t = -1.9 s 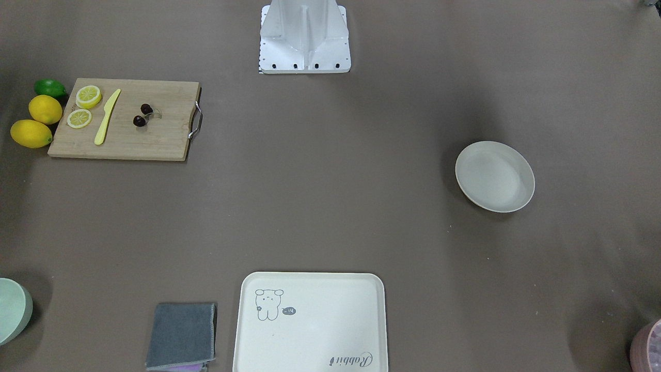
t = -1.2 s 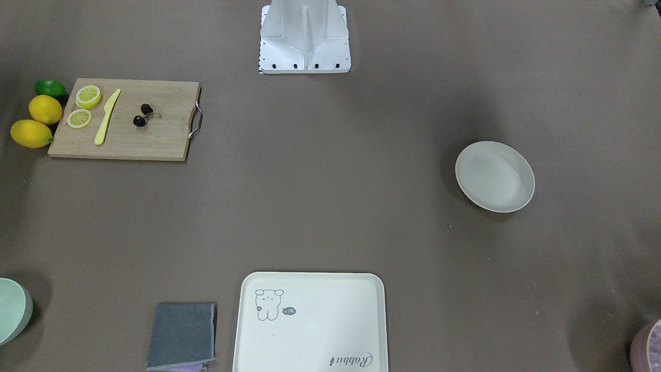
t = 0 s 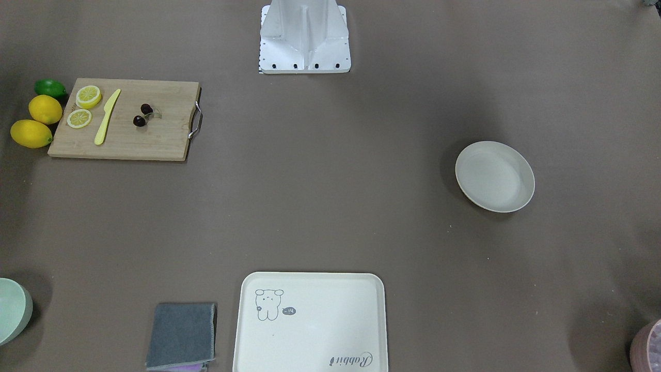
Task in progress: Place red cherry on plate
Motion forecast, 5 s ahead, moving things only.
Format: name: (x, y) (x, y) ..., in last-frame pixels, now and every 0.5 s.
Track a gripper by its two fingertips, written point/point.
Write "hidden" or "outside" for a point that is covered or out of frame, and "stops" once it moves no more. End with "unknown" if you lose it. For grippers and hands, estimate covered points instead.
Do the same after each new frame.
round cream plate: (495, 177) (495, 177) (495, 177) (495, 177) (495, 177) (492, 178) (487, 181) (483, 184) (447, 191) (396, 195) (338, 179)
robot's left gripper: outside (625, 165)/(590, 162) (571, 177)/(540, 176) (553, 180)/(523, 180) (550, 180)/(523, 180) (537, 180)/(517, 180) (524, 180)/(521, 180) (520, 178)/(518, 178) (497, 180)/(495, 181) (427, 179)/(425, 179) (370, 160)/(368, 161)

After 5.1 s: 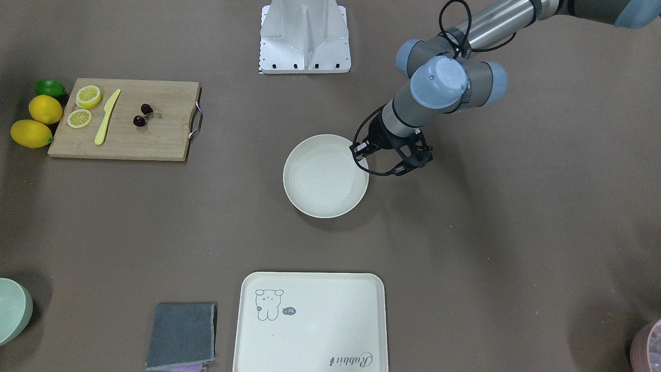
round cream plate: (325, 176) (296, 162) stops
robot's left gripper: (360, 156)/(359, 157) (326, 140)/(325, 141) (340, 139)/(322, 145) (413, 160)/(383, 171) (516, 178)/(481, 181) (616, 179)/(576, 173) outside/(622, 168) stops
robot's right gripper: outside outside outside outside outside outside outside outside (7, 129)/outside (74, 132)/(39, 135) (111, 135)/(82, 137)

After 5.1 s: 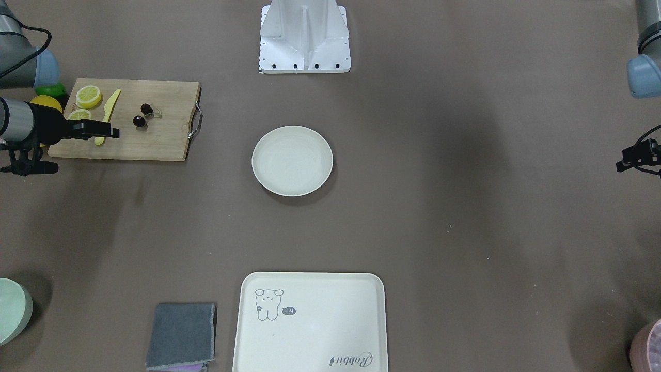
pair of dark red cherries: (144, 115) (144, 115) (144, 115) (144, 115) (144, 115) (144, 115) (146, 116) (160, 122) (174, 128) (193, 134) (228, 143)
robot's right gripper: (118, 134)/(89, 136) (150, 124)/(122, 127) (160, 111)/(133, 114) (147, 111)/(119, 112) (147, 115)/(119, 117) (148, 116)/(123, 117) (144, 118)/(129, 119) (140, 121)/(134, 121) (157, 133)/(150, 132) (199, 131)/(191, 129) (257, 133)/(249, 132)

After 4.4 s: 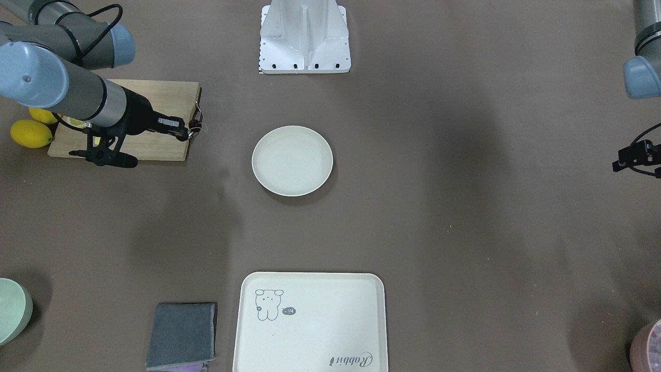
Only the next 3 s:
pair of dark red cherries: (185, 132) (219, 141) (254, 149) (285, 157) stops
robot's right gripper: (186, 133)/(178, 132) (247, 129)/(239, 127) (279, 150)/(272, 149) (288, 159)/(269, 154) (247, 171)/(213, 161) (163, 168)/(121, 162) (57, 160)/(9, 162)

